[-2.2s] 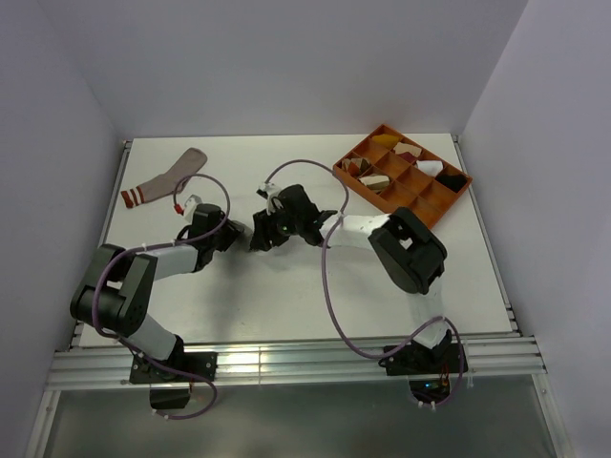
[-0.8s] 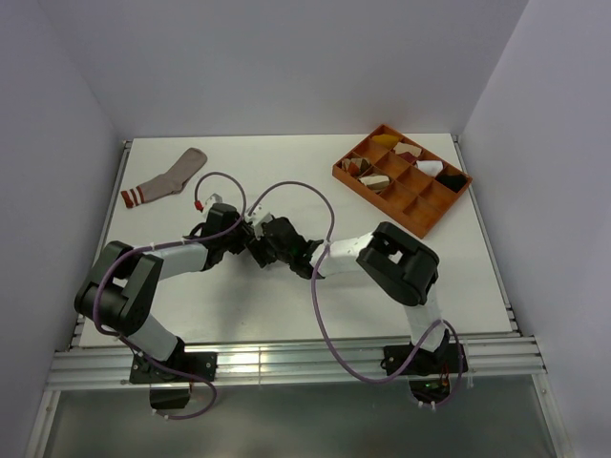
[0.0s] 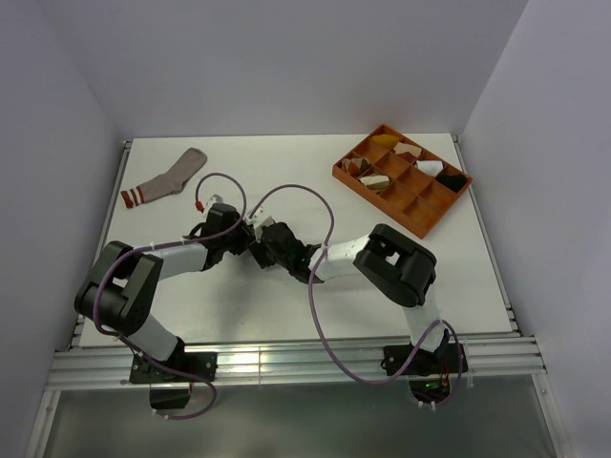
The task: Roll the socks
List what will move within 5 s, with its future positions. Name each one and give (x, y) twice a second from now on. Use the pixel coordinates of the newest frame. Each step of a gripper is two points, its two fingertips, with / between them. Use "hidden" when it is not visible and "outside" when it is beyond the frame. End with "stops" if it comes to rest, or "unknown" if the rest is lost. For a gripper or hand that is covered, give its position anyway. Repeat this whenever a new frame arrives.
grey rolled sock: (254, 244) (265, 242) (276, 239) hidden hidden hidden hidden (397, 198) stops
robot's left gripper: (255, 241)/(261, 235) (253, 243)/(262, 234) (202, 201)/(217, 180) (152, 202)/(174, 179) (143, 209)/(170, 187) (146, 210)/(173, 189) (147, 211)/(174, 190) (147, 212)/(174, 191) stops
robot's right gripper: (254, 253)/(266, 242) (259, 249)/(263, 245) (277, 254)/(282, 250) (334, 204)/(340, 201) (403, 190)/(410, 190) (407, 188)/(413, 188) (399, 198)/(406, 197) (394, 197)/(400, 196) (394, 200)/(400, 200) (393, 202)/(399, 202) (393, 193)/(404, 194)

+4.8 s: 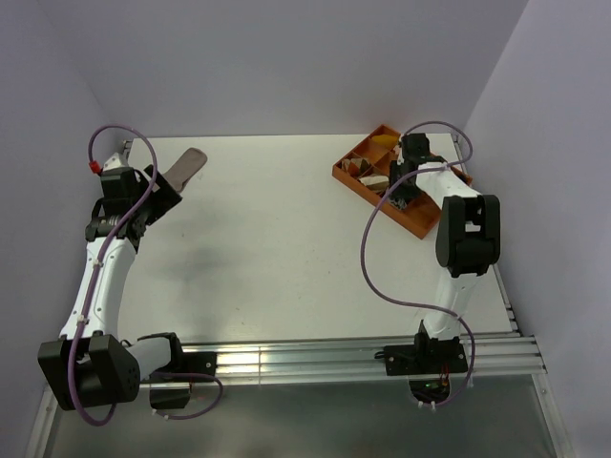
robot's right gripper: (393, 198)/(402, 198) (395, 197)/(401, 197) (396, 202)/(401, 202) (392, 202)/(403, 203) (392, 201)/(406, 202) (394, 194)/(407, 196) (399, 200)/(399, 200) (397, 206)/(397, 206) (395, 207)/(395, 207) (396, 181)/(414, 185) (458, 160)/(495, 172)

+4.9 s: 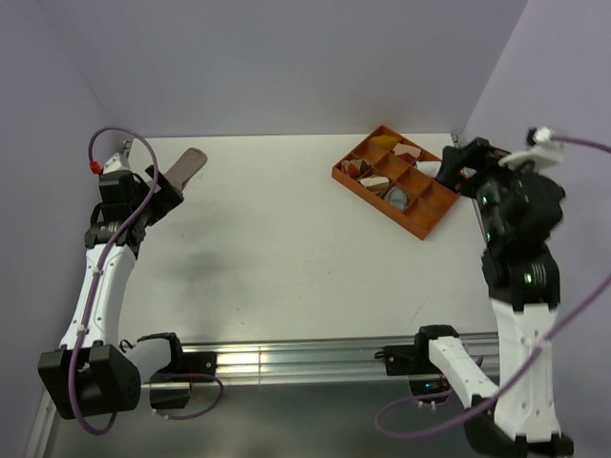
brown sock with red striped cuff: (166, 179) (166, 179) (166, 179) (168, 179) (192, 192) (239, 218) (255, 226) (255, 226) (257, 226) (267, 233) (271, 237)
robot's left gripper: (153, 212)/(180, 192) (156, 198)/(180, 177) (152, 192)/(171, 171) (141, 190)/(158, 170) (174, 208)/(192, 187) (249, 245)/(271, 228) (235, 197)/(258, 181) (226, 197)/(244, 187) (235, 199)/(248, 194) (267, 204)/(282, 200) (225, 178)/(249, 163)
robot's right gripper: (447, 146)/(482, 158) (445, 205)/(483, 208) (437, 211)/(477, 211) (433, 213)/(473, 212) (431, 215)/(470, 213) (423, 222)/(462, 215) (380, 218)/(408, 211) (338, 238)/(360, 229) (325, 248)/(346, 239) (311, 258)/(332, 247) (268, 268)/(286, 250)

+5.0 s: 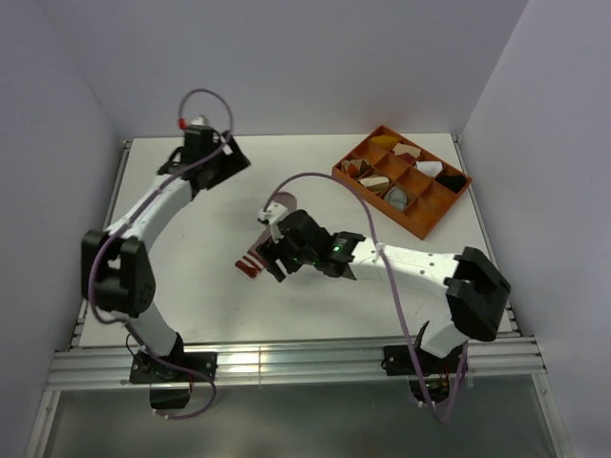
brown sock with red striped cuff: (271, 237) (271, 237) (271, 237) (271, 237) (271, 237) (272, 235) (276, 227) stops
robot's left gripper: (224, 178)/(249, 163) (164, 223)/(188, 202) (169, 239)/(193, 219) (166, 238)/(189, 218) (167, 238)/(190, 217) (172, 239)/(194, 219) (189, 248)/(211, 230) (217, 260)/(235, 243) (230, 261)/(241, 248) (243, 255)/(251, 247) (245, 252)/(252, 245)
robot's right gripper: (268, 268)/(285, 250) (246, 275)/(257, 258) (245, 277)/(252, 264) (246, 276)/(251, 267) (248, 271)/(249, 270) (248, 268)/(248, 268) (254, 259)/(254, 259) stops

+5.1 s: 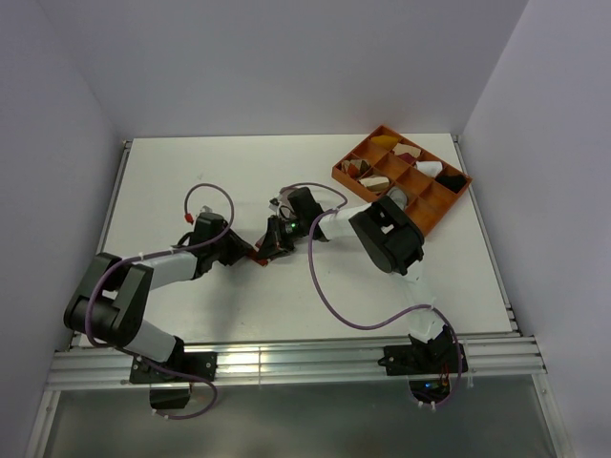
robot's right gripper: (258, 258)/(258, 258) (258, 258)/(258, 258) (261, 254)/(264, 254) (263, 259)/(272, 257) (256, 260)/(267, 253) (254, 267)/(264, 259) (260, 263)/(260, 262) (266, 258)/(266, 258) (272, 256)/(272, 256) stops

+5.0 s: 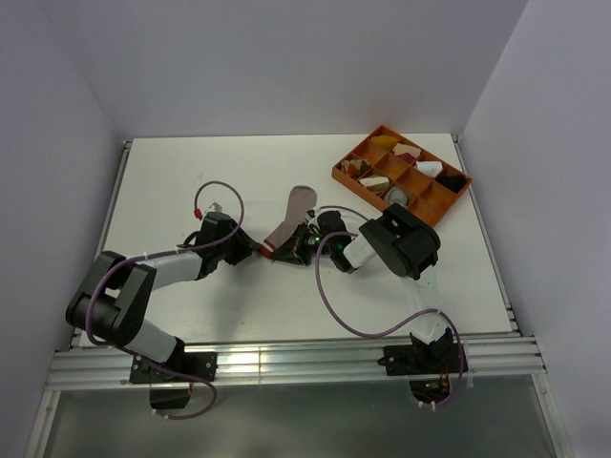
robot's left gripper: (251, 252)/(259, 245) (259, 246)/(262, 244) (259, 244)/(260, 244) (254, 246)/(255, 245) (255, 246)/(256, 246) (256, 247)/(258, 246) (256, 247)/(258, 246) (250, 246)/(259, 243) (233, 235)/(247, 224) (253, 250)/(265, 240) (262, 257)/(274, 249)
robot's right gripper: (271, 255)/(271, 255) (273, 256)/(273, 256) (272, 249)/(276, 250) (269, 259)/(279, 252) (261, 266)/(270, 255) (256, 263)/(263, 254) (261, 258)/(262, 257) (262, 258)/(262, 258) (269, 259)/(269, 259) (274, 259)/(274, 259) (276, 259)/(276, 259)

